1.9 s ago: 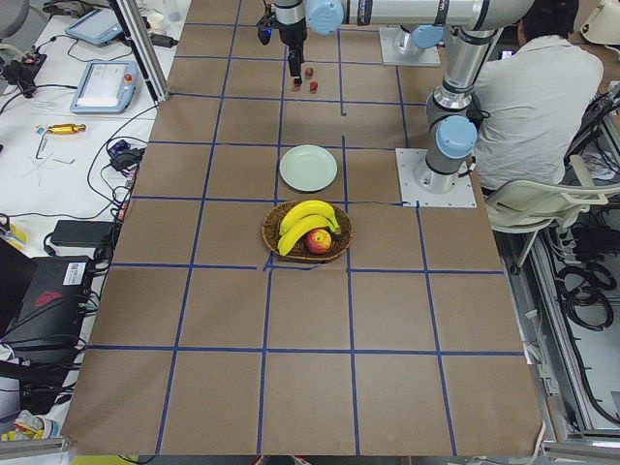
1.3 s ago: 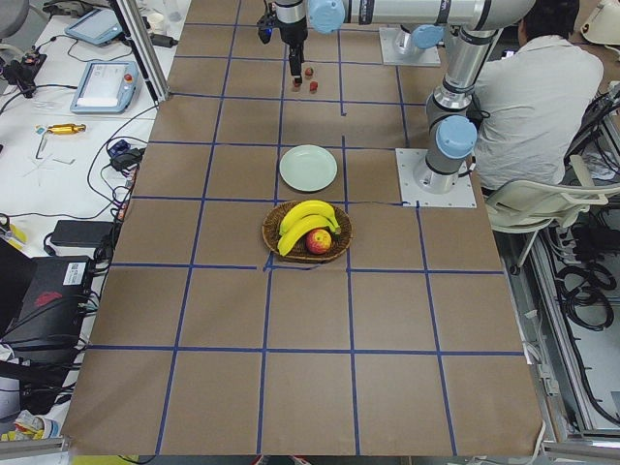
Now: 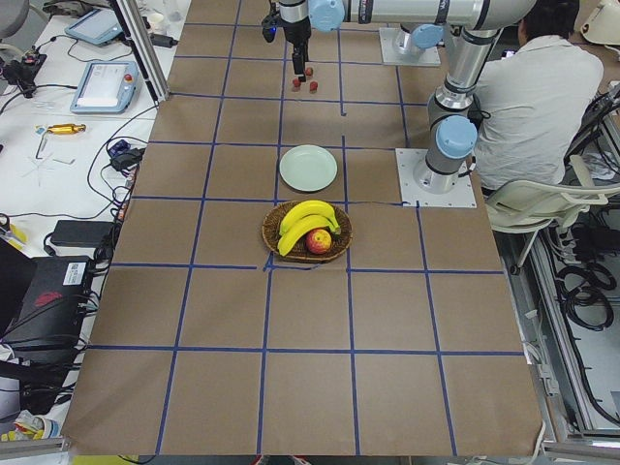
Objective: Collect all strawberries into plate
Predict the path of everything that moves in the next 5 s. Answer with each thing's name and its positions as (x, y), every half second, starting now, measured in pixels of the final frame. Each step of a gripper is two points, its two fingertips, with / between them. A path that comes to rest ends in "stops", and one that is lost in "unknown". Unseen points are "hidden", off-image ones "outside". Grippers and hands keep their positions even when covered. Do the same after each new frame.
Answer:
robot's left gripper: (303, 82)/(306, 64) (303, 83)/(305, 65) (302, 85)/(305, 67) (304, 88)/(306, 70) (305, 91)/(307, 72) (302, 96)/(304, 77) stops
robot's right gripper: outside (306, 17)/(304, 4) (308, 49)/(307, 37) (309, 64)/(308, 53) (311, 67)/(311, 56) (313, 70)/(313, 58) (316, 74)/(315, 61) (316, 75)/(315, 66) (312, 71)/(312, 70) (311, 68)/(311, 68) (311, 68)/(308, 59)

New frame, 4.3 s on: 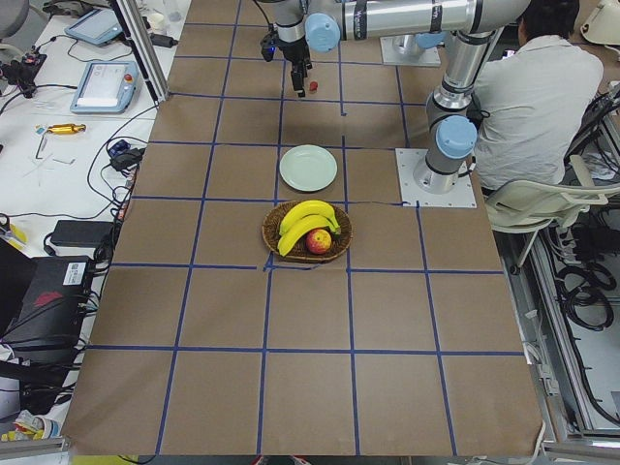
robot's left gripper: (303, 98)/(305, 79) (302, 97)/(304, 79) (301, 96)/(303, 78) (302, 97)/(304, 78) (302, 97)/(303, 79) (302, 97)/(303, 79) (301, 97)/(302, 78) (295, 104)/(295, 85) (292, 119)/(291, 100) stops
robot's right gripper: (311, 68)/(311, 68) (313, 70)/(312, 64) (310, 65)/(300, 54) (306, 68)/(294, 59) (306, 71)/(294, 63) (305, 72)/(297, 66) (303, 68)/(298, 65) (295, 54)/(292, 49) (297, 67)/(295, 62) (300, 92)/(298, 87) (306, 108)/(303, 104)

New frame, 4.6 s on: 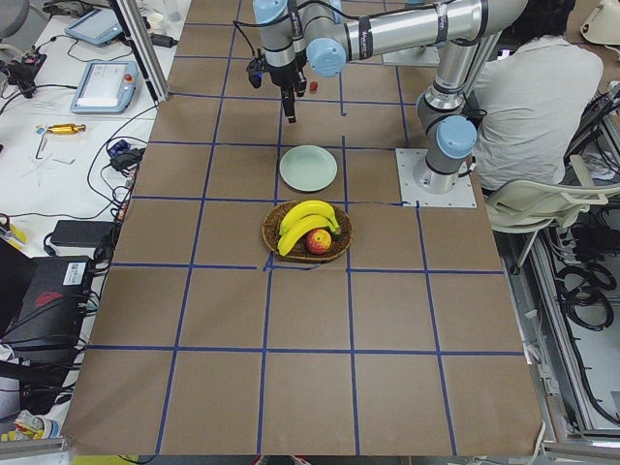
robot's right gripper: (301, 96)/(298, 91) (306, 110)/(304, 106) (309, 114)/(303, 104) (303, 98)/(297, 85) (296, 74)/(293, 60) (294, 70)/(292, 57) (296, 81)/(294, 67) (298, 86)/(298, 72) (300, 88)/(299, 77) (299, 86)/(299, 81) (291, 81)/(291, 76)

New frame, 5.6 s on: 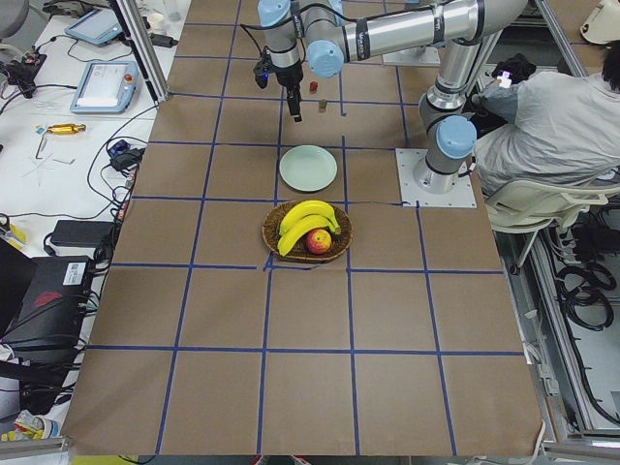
robot's right gripper: (295, 97)/(295, 91) (299, 109)/(299, 103) (300, 111)/(299, 99) (306, 92)/(303, 78) (318, 82)/(312, 68) (323, 86)/(313, 74) (318, 89)/(309, 78) (320, 88)/(313, 80) (318, 87)/(313, 81) stops

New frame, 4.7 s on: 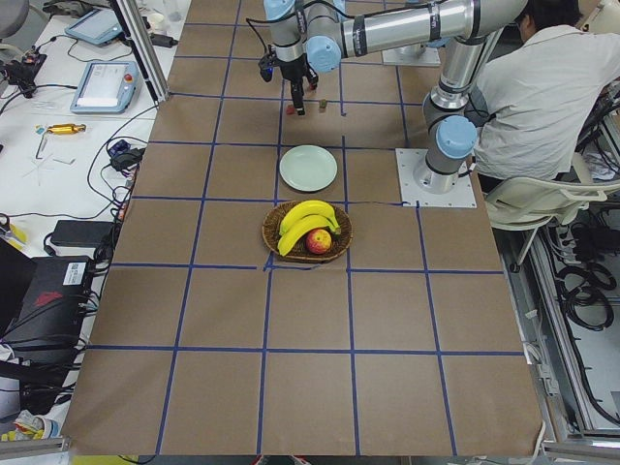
red strawberry: (313, 86) hidden hidden hidden hidden hidden (308, 114) stops
robot's left gripper: (302, 115)/(302, 98) (302, 115)/(302, 98) (302, 115)/(302, 98) (299, 116)/(299, 99) (298, 119)/(297, 101) (299, 120)/(298, 102) (299, 120)/(298, 102) (297, 119)/(296, 101) (293, 109)/(293, 91) (298, 95)/(299, 79) (301, 95)/(300, 78)
robot's right gripper: (316, 88)/(312, 82) (310, 84)/(307, 80) (294, 76)/(292, 71) (300, 92)/(298, 87) (305, 105)/(303, 99) (308, 109)/(306, 104) (308, 111)/(304, 99) (309, 89)/(304, 74) (300, 34)/(297, 20) outside outside

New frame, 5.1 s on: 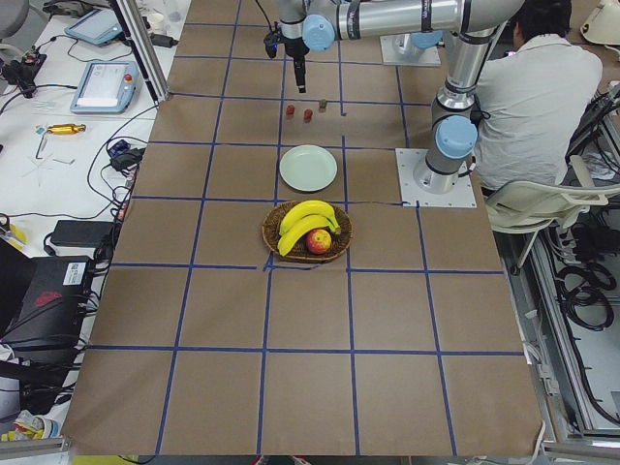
red strawberry: (290, 110) (290, 110) (290, 110) (290, 110) (290, 110) (290, 110) (290, 110) (288, 109) (284, 107) (290, 131) (296, 156)
robot's left gripper: (303, 93)/(302, 77) (300, 90)/(300, 73) (290, 100)/(289, 83) (286, 109)/(281, 93) (290, 113)/(282, 97) (293, 114)/(285, 99) (292, 113)/(288, 105) (290, 109)/(287, 103) (286, 112)/(286, 107) (289, 141)/(290, 135) (300, 165)/(301, 158)
robot's right gripper: outside outside (304, 5)/outside (306, 11)/outside (306, 15)/(306, 1) stops

